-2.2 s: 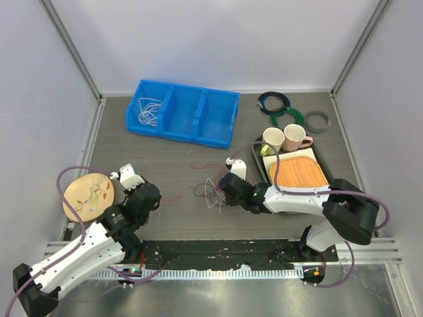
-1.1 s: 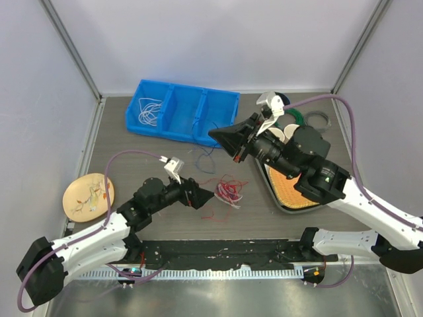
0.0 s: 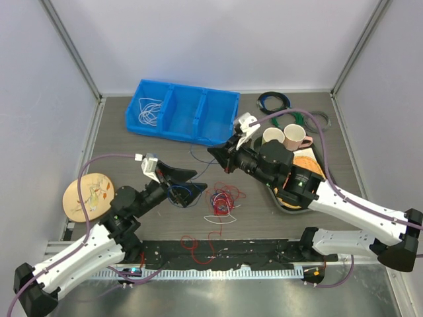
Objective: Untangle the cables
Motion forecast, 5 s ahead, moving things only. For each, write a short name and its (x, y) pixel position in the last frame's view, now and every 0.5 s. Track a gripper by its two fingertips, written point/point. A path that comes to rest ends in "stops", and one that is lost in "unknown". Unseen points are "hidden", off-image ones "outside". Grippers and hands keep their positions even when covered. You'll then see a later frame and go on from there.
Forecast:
blue cable: (193, 174) (188, 166) (176, 157) (170, 127) (180, 88) (181, 117) stops
white cable: (221, 213) (221, 213) (221, 213) (221, 213) (221, 213) (221, 213) (221, 213) (221, 213) (211, 210) (219, 200) (222, 193)
red cable: (223, 196) (216, 196) (215, 196) (215, 196) (215, 196) (215, 196) (215, 196) (214, 197) (210, 192) (215, 177) (218, 168)
long red cable: (214, 221) (214, 221) (214, 221) (214, 221) (214, 221) (214, 221) (214, 221) (214, 221) (209, 219) (214, 202) (217, 192)
blue cable: (222, 200) (222, 200) (222, 200) (222, 200) (222, 200) (222, 200) (222, 200) (222, 200) (211, 194) (214, 181) (216, 170)
robot's left gripper: (197, 172)/(207, 184) (204, 170)/(205, 170) (179, 158)/(180, 158) (170, 126)/(171, 125) (177, 101)/(181, 100) (171, 115)/(191, 110) (187, 160)/(207, 159) (174, 180)/(194, 176) (173, 182)/(192, 180) (192, 183)/(206, 187) (204, 186)/(214, 191)
robot's right gripper: (209, 148)/(209, 148) (203, 164)/(203, 164) (219, 165)/(238, 159) (246, 170)/(269, 168) (260, 168)/(282, 168) (258, 169)/(280, 169) (239, 178)/(261, 174) (212, 197)/(232, 191) (216, 192)/(216, 192) (221, 165)/(221, 165) (223, 162)/(224, 162)

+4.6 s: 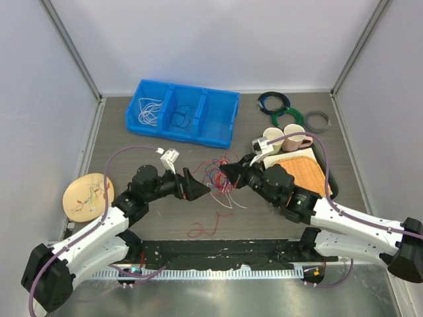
white cable: (223, 196) (221, 192) (221, 187) (216, 183) (209, 179) (189, 178) (167, 178) (178, 165) (160, 133) (146, 108) (144, 105)
red cable: (218, 172) (218, 167) (223, 164) (233, 163) (246, 163) (221, 175) (188, 188) (176, 193) stops
long red cable: (217, 195) (217, 190) (218, 186) (222, 183) (227, 180) (218, 187) (205, 197) (200, 200) stops
blue cable: (216, 176) (215, 168) (220, 165) (232, 163) (246, 161) (228, 173) (203, 188) (194, 193) stops
robot's left gripper: (197, 184)/(210, 188) (204, 186)/(214, 192) (213, 188)/(219, 191) (219, 183)/(219, 183) (198, 173)/(198, 173) (160, 165)/(161, 164) (131, 156)/(132, 156) (155, 150)/(155, 150) (143, 104)/(144, 103) (122, 66)/(123, 66) (111, 60)/(112, 60)
robot's right gripper: (222, 165)/(222, 165) (227, 159)/(227, 159) (230, 155)/(230, 155) (236, 154)/(236, 154) (262, 157)/(262, 157) (239, 164)/(240, 164) (256, 179)/(262, 180) (210, 194)/(222, 185) (209, 185)/(224, 175) (217, 181)/(233, 172) (221, 176)/(238, 167)

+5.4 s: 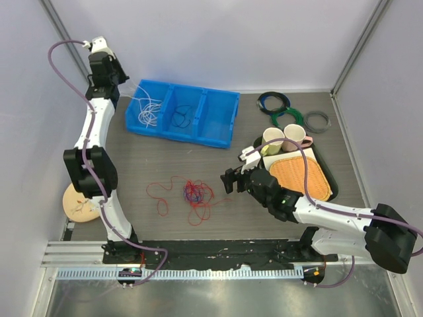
white cable: (143, 104) (147, 104) (149, 106) stops
red cable: (176, 193) (176, 193) (176, 193) (176, 193) (176, 193) (176, 193) (177, 193) (177, 193) (179, 193) (206, 182) (257, 160)
long red cable: (200, 200) (200, 200) (200, 200) (200, 200) (200, 200) (200, 200) (200, 201) (200, 201) (199, 202) (192, 197) (178, 187)
blue cable: (194, 193) (194, 193) (194, 193) (194, 193) (194, 193) (194, 194) (194, 194) (194, 195) (193, 195) (185, 194) (165, 190)
robot's left gripper: (121, 70)/(122, 70) (136, 82)/(136, 82) (145, 98)/(145, 98) (137, 98)/(152, 91) (145, 83)/(168, 76) (168, 184)/(187, 178) (183, 196)/(193, 193) (188, 196)/(189, 195) (189, 196)/(190, 196) (182, 192)/(182, 192) (158, 188)/(159, 187)
robot's right gripper: (222, 176)/(239, 167) (222, 176)/(240, 167) (222, 176)/(240, 167) (223, 176)/(241, 168) (221, 180)/(238, 171) (206, 184)/(221, 173) (180, 167)/(195, 157) (170, 180)/(180, 171) (178, 183)/(178, 183) (214, 146)/(214, 146) (281, 129)/(281, 129)

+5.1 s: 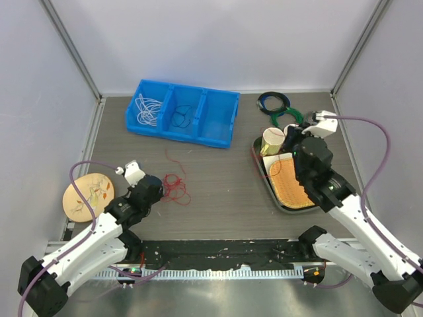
red cable: (268, 155) (268, 152) (229, 124) (220, 119) (218, 114) (218, 116) (217, 119) stops
long red cable: (174, 185) (176, 185) (180, 186) (181, 187) (181, 187) (181, 187) (181, 187) (185, 188) (204, 194) stops
blue cable: (161, 189) (164, 189) (169, 188) (170, 188) (170, 188) (170, 188) (171, 188) (176, 188) (197, 188) (201, 190) (200, 189)
robot's left gripper: (155, 189)/(155, 188) (160, 188)/(161, 188) (168, 188)/(168, 188) (169, 187)/(169, 187) (169, 187)/(169, 187) (168, 188)/(168, 188) (169, 188)/(169, 188) (172, 188)/(172, 188) (192, 189)/(193, 189) (196, 192)/(197, 192) (195, 191)/(196, 191)
robot's right gripper: (290, 127)/(290, 127) (277, 118)/(277, 118) (238, 94)/(238, 94) (226, 83)/(227, 83) (222, 75)/(222, 75) (222, 84)/(222, 84) (215, 92)/(222, 93) (207, 109)/(224, 106) (209, 175)/(221, 165) (208, 190)/(218, 181) (205, 192)/(215, 185)

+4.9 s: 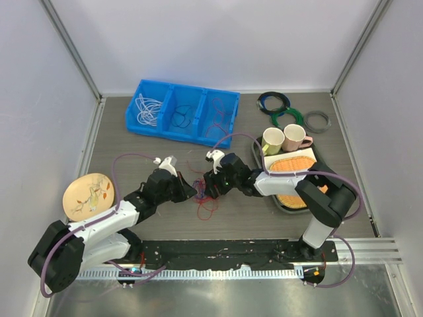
long red cable: (206, 195) (213, 184) (223, 174) (227, 173) (227, 172) (228, 171) (227, 173) (223, 177) (218, 182) stops
blue cable: (200, 190) (205, 183) (220, 176) (231, 176) (226, 176) (226, 174) (211, 170) (179, 164) (168, 143) (179, 115) (182, 119)
robot's left gripper: (195, 191)/(196, 191) (189, 188)/(190, 188) (169, 186)/(169, 186) (181, 187)/(199, 185) (209, 185)/(223, 191) (219, 184)/(231, 197) (223, 181)/(223, 182) (178, 168)/(179, 168) (171, 147)/(172, 147) (171, 108)/(190, 103) (178, 132)/(197, 128)
robot's right gripper: (206, 193)/(215, 185) (220, 176)/(220, 176) (256, 162)/(256, 162) (246, 166)/(247, 166) (237, 166)/(238, 166) (236, 165)/(237, 165) (237, 166)/(237, 166) (253, 165)/(254, 165) (235, 184)/(236, 184) stops

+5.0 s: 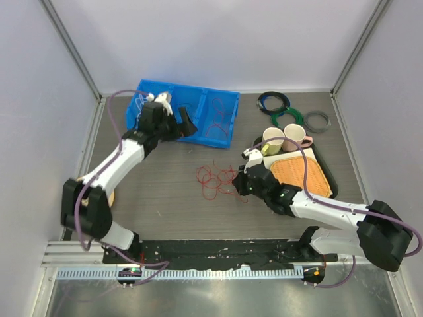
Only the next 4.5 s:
long red cable: (217, 182) (219, 181) (220, 180) (222, 178) (221, 178) (220, 178) (219, 178) (216, 176) (207, 177) (198, 178)
robot's left gripper: (178, 133)/(197, 129) (206, 185)/(220, 184) (222, 189)/(227, 187) (230, 187)/(234, 185) (224, 179)/(228, 177) (223, 168)/(226, 167) (222, 168)/(222, 168) (191, 164)/(191, 164) (163, 164)/(163, 164) (156, 164)/(157, 164)
robot's right gripper: (234, 181)/(234, 181) (230, 178)/(231, 178) (228, 177)/(229, 177) (230, 176)/(230, 175) (229, 176)/(229, 176) (228, 178)/(228, 178) (232, 177)/(233, 177) (249, 175)/(250, 175) (263, 176)/(271, 177) (238, 178)/(252, 174)

